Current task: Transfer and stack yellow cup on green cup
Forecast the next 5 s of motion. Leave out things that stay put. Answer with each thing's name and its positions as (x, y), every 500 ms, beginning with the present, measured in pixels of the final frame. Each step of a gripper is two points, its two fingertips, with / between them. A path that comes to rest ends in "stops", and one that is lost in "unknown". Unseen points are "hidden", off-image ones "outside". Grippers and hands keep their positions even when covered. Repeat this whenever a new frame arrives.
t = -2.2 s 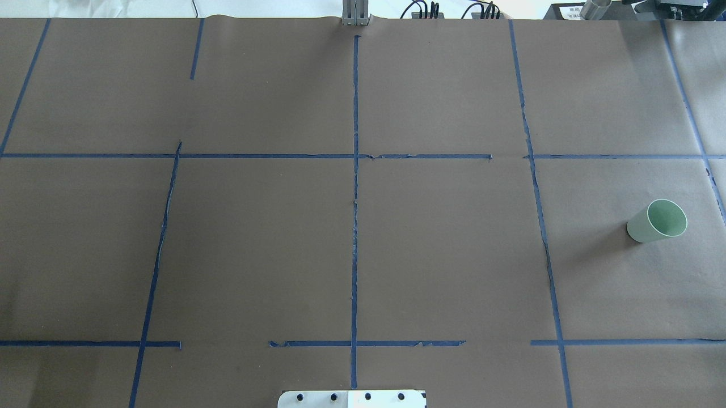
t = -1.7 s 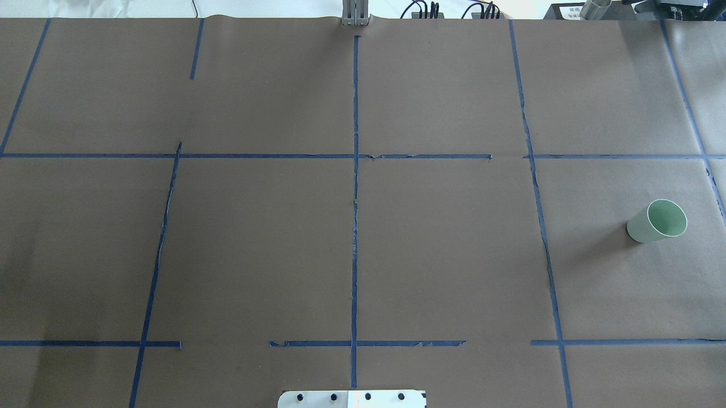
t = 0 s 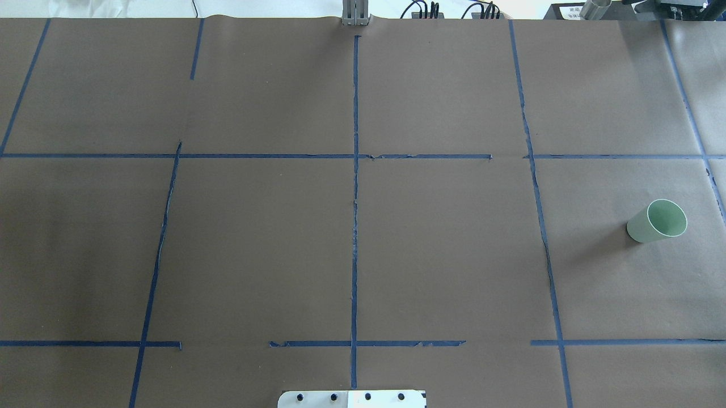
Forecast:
yellow cup: hidden hidden hidden hidden (224, 20) (293, 42) (329, 72) (344, 94) (352, 104) stops
robot's left gripper: outside outside outside outside (225, 29)/(259, 34) (288, 48)/(323, 51) (319, 79)/(354, 79) (333, 104)/(367, 105) (339, 109)/(373, 110) stops
robot's right gripper: outside outside outside outside outside (639, 120)/(686, 119) (537, 87)/(586, 89) (467, 48)/(517, 55) (389, 39)/(441, 47) (364, 58)/(413, 64) (360, 78)/(406, 82)

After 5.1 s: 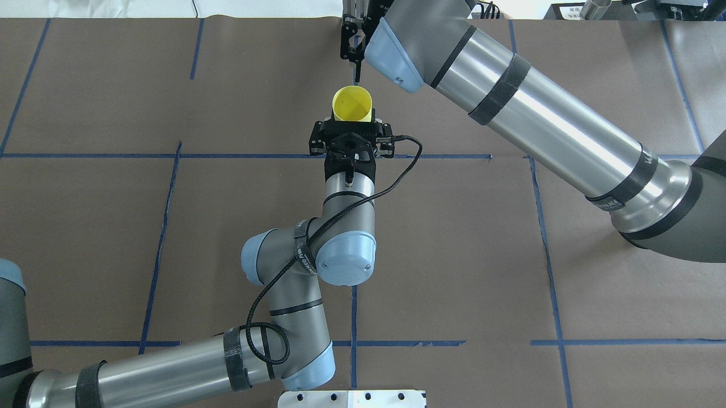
yellow cup: (352, 107) (352, 107) (352, 107) (352, 107) (352, 107) (351, 106) (350, 106) (349, 105) (342, 76) (343, 40) (385, 0)
robot's left gripper: (338, 110)/(372, 112) (338, 111)/(371, 112) (338, 111)/(371, 112) (338, 110)/(371, 112) (338, 110)/(372, 111) (338, 110)/(371, 111) (337, 110)/(371, 112) (330, 112)/(377, 115) (326, 114)/(373, 118) (323, 117)/(370, 121) (318, 109)/(365, 116)
robot's right gripper: (360, 80)/(406, 83) (354, 88)/(394, 90) (353, 103)/(388, 102) (360, 113)/(387, 111) (363, 114)/(387, 112) (366, 113)/(388, 111) (373, 112)/(379, 112) (373, 111)/(375, 111) (367, 101)/(369, 100) (361, 23)/(363, 23) outside

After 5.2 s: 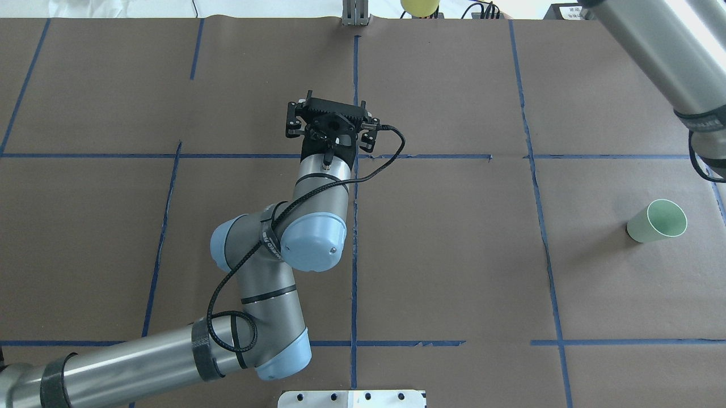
yellow cup: (421, 1) (525, 35) (612, 76) (647, 121) (680, 166) (690, 190) (683, 201) (675, 210) (667, 218) stops
robot's left gripper: (312, 92)/(360, 102) (270, 67)/(316, 79) (208, 71)/(254, 82) (158, 82)/(206, 88) (141, 87)/(188, 95) (141, 86)/(188, 95) (141, 87)/(188, 96) (142, 88)/(189, 97) (141, 88)/(187, 98) (91, 83)/(134, 102) outside
robot's right gripper: outside (550, 26)/(552, 26) (637, 72)/(639, 72) (706, 142)/(708, 142) (723, 173)/(725, 173) (716, 186)/(717, 186) (709, 196)/(710, 195) (703, 200)/(708, 199) (702, 196)/outside outside outside

